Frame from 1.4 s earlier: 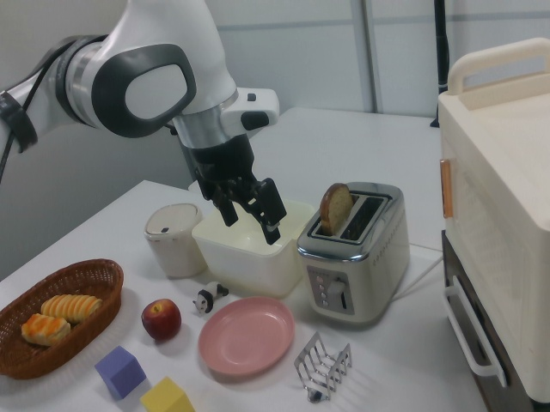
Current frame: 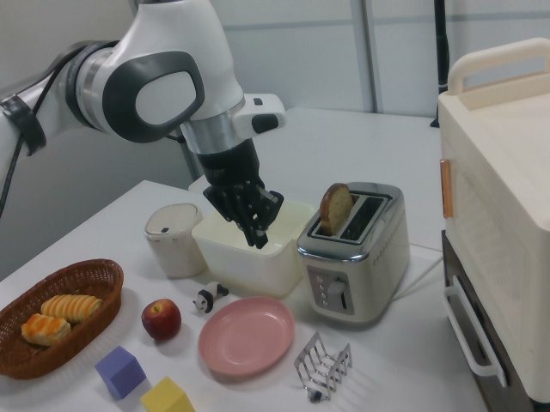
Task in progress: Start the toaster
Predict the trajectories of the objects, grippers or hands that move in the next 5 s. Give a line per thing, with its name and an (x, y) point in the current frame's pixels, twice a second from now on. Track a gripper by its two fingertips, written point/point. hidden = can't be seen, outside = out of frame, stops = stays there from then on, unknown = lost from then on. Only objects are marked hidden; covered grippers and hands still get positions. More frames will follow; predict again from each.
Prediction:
toaster lever: (336, 289) (336, 289) (336, 289) (336, 289) (336, 289) (336, 289) (336, 290) (336, 293) (337, 295) (337, 300) (339, 310)
gripper: (265, 245)/(256, 243) (267, 236)/(267, 236) (297, 243)/(297, 243) (320, 261)/(320, 261) (329, 271)/(329, 271) (334, 290)/(333, 290) (336, 290)/(335, 290) (336, 288)/(335, 288) (336, 289)/(336, 289) (338, 302)/(338, 302) (340, 307)/(339, 307)

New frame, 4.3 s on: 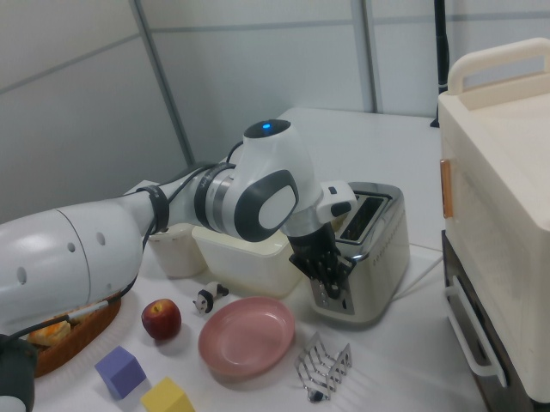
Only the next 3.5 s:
toaster lever: (337, 297) (338, 306) (339, 312) (339, 312) (338, 301) (336, 289) stops
slice of bread: (338, 221) hidden hidden hidden hidden (336, 209) stops
gripper: (337, 296)/(336, 296) (339, 305)/(339, 305) (340, 310)/(340, 310) (340, 310)/(340, 310) (343, 300)/(337, 299) (296, 265)/(288, 264) (285, 256)/(250, 246) (272, 249)/(235, 236)

